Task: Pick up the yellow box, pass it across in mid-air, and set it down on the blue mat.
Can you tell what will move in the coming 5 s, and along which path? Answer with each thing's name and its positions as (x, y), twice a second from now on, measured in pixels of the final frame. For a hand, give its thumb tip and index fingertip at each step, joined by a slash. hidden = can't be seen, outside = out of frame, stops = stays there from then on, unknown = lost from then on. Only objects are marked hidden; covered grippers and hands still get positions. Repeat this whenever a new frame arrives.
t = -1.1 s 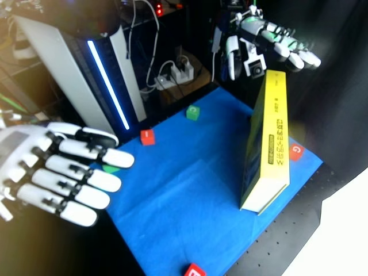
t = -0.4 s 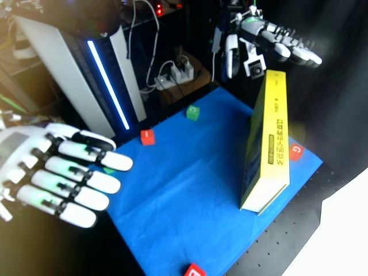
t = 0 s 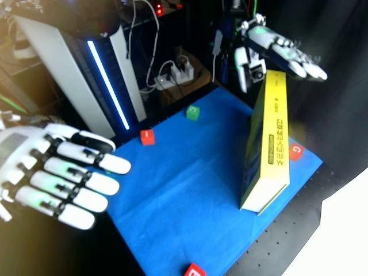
yellow box: (266, 144) (268, 145) (258, 145) (204, 130) (186, 138) (180, 140) (187, 135) (183, 141) (171, 154) (158, 168) (152, 179)
left robot hand: (112, 150)/(129, 167) (112, 151)/(130, 167) (111, 154)/(132, 164) (105, 141)/(127, 145) (134, 138)/(169, 131) (150, 137)/(190, 131) (148, 138)/(184, 144) (145, 142)/(179, 150) (132, 152)/(161, 162) (118, 161)/(142, 175) (112, 170)/(137, 188)
right robot hand: (245, 91)/(304, 76) (252, 102)/(286, 104) (245, 103)/(278, 103) (224, 74)/(251, 80) (212, 83)/(232, 95) (203, 82)/(217, 97) (202, 72)/(214, 88) (209, 73)/(228, 85) (220, 75)/(257, 73) (232, 77)/(285, 62) (239, 78)/(302, 54)

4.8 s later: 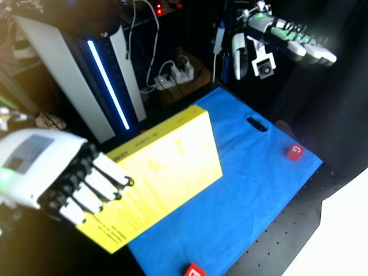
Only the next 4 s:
yellow box: (150, 177) (154, 182) (157, 188) (161, 194) (159, 197) (157, 199) (156, 206) stops
left robot hand: (110, 167)/(131, 182) (115, 174)/(146, 197) (120, 181)/(161, 212) (125, 188)/(176, 227) (129, 182)/(178, 219) (133, 176)/(180, 210) (134, 175)/(179, 206) (133, 171)/(176, 198) (133, 153)/(173, 168)
right robot hand: (239, 78)/(302, 55) (239, 77)/(302, 54) (238, 76)/(302, 53) (237, 74)/(302, 52) (238, 74)/(303, 52) (239, 74)/(303, 52) (240, 76)/(304, 53) (240, 75)/(303, 52) (240, 72)/(302, 45)

